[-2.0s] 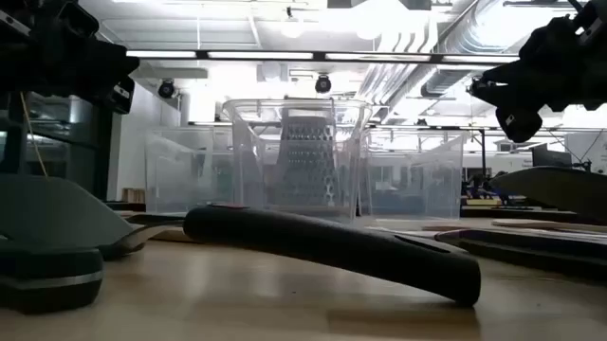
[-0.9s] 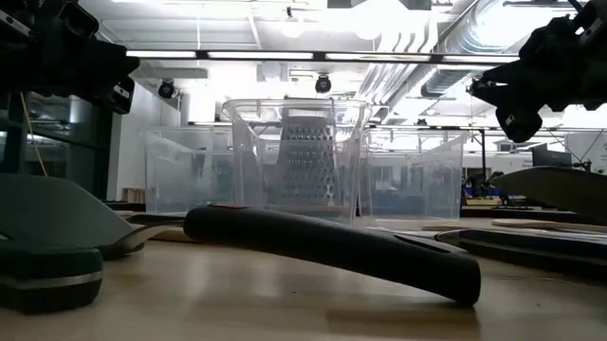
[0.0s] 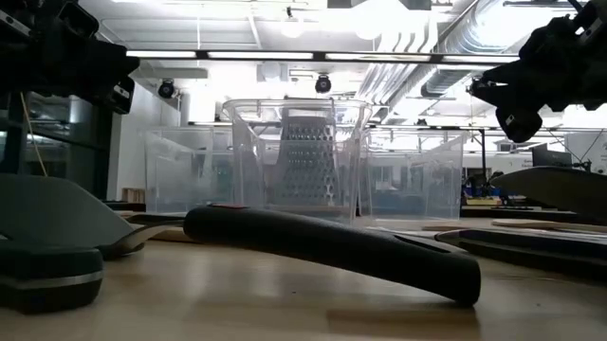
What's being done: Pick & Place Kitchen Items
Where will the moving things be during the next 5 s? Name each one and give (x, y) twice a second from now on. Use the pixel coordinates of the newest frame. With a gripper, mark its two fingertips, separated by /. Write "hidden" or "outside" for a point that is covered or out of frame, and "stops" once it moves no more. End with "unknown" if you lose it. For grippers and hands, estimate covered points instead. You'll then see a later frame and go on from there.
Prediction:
robot's right gripper: (484, 81)/(475, 95) (484, 81)/(475, 95) (484, 81)/(475, 95) (478, 85)/(471, 97) (467, 92)/(464, 100) (463, 96)/(463, 109) (476, 91)/(478, 103) (518, 104)/(523, 119) (553, 128)/(566, 140) (558, 143)/(572, 153) (546, 146)/(555, 153)

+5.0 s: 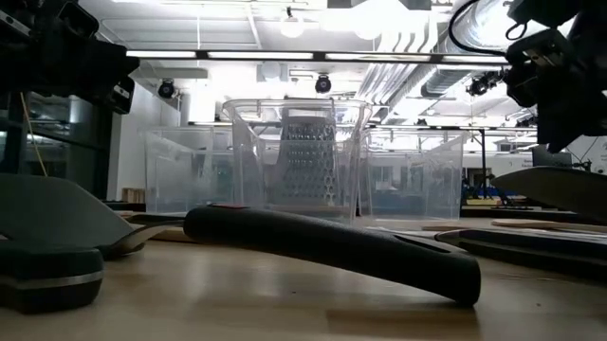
robot's right gripper: (546, 146)/(555, 153) (564, 142)/(576, 146) (589, 162)/(600, 161) (604, 177)/outside (590, 180)/outside (584, 195)/outside (598, 221)/outside (598, 243)/outside (592, 245)/outside (560, 221)/(573, 219) (551, 212)/(563, 211)

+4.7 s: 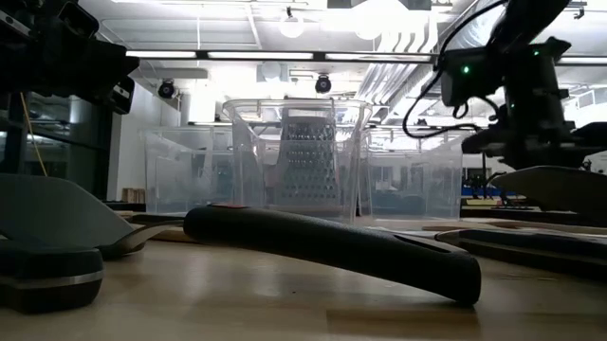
wooden slotted spatula: (541, 225) (540, 225) (539, 225) (539, 225) (539, 188) (523, 139) (446, 42) (392, 60) (389, 111) (394, 146) (399, 161)
robot's right gripper: (551, 209)/(559, 208) (546, 221)/(571, 218) (551, 241)/(575, 238) (569, 238)/(580, 237) outside (562, 114)/(573, 123) (426, 41)/(430, 51) (384, 57)/(388, 62) (390, 118)/(393, 119) (389, 149)/(393, 149) (394, 159)/(399, 159)

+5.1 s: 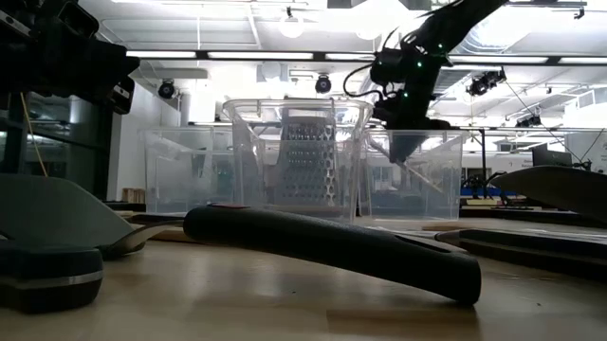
wooden slotted spatula: (400, 164) (404, 169) (407, 177) (408, 183) stops
robot's right gripper: (395, 162)/(400, 163) (394, 167)/(400, 168) (394, 168)/(401, 169) (388, 150)/(401, 153) (425, 105)/(437, 110) (529, 85)/(546, 94) outside outside outside outside outside

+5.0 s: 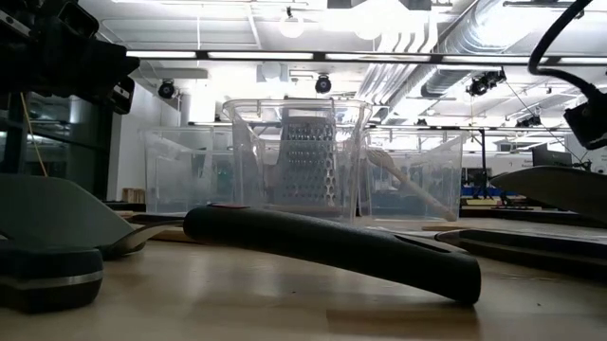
black-handled knife: (593, 236) (583, 134) (427, 57) (336, 51) (305, 72) (313, 89) (321, 106) (320, 126) (323, 139) (317, 161) (307, 193)
clear plastic bin: (298, 161) (298, 161) (298, 161) (298, 161) (298, 161) (298, 161) (298, 161) (300, 160) (306, 156) stops
robot's right gripper: outside (600, 135)/(603, 142) (410, 54)/(414, 59) (330, 51)/(334, 56) (304, 76)/(306, 81) (304, 84)/(306, 90) (316, 105)/(319, 110) (314, 124)/(318, 128) (317, 141)/(321, 145) (317, 141)/(322, 146) (311, 128)/(321, 139)

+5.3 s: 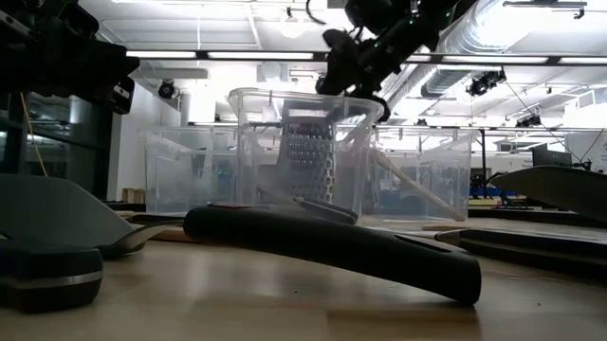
robot's right gripper: (314, 107)/(324, 121) (348, 71)/(356, 86) (396, 50)/(402, 70) (452, 53)/(467, 74) (494, 111)/(516, 128) (471, 193)/(497, 203) (478, 195)/(494, 202) (465, 189)/(489, 201) (463, 206)/(493, 215) (473, 244)/(505, 243) (489, 255)/(513, 247)

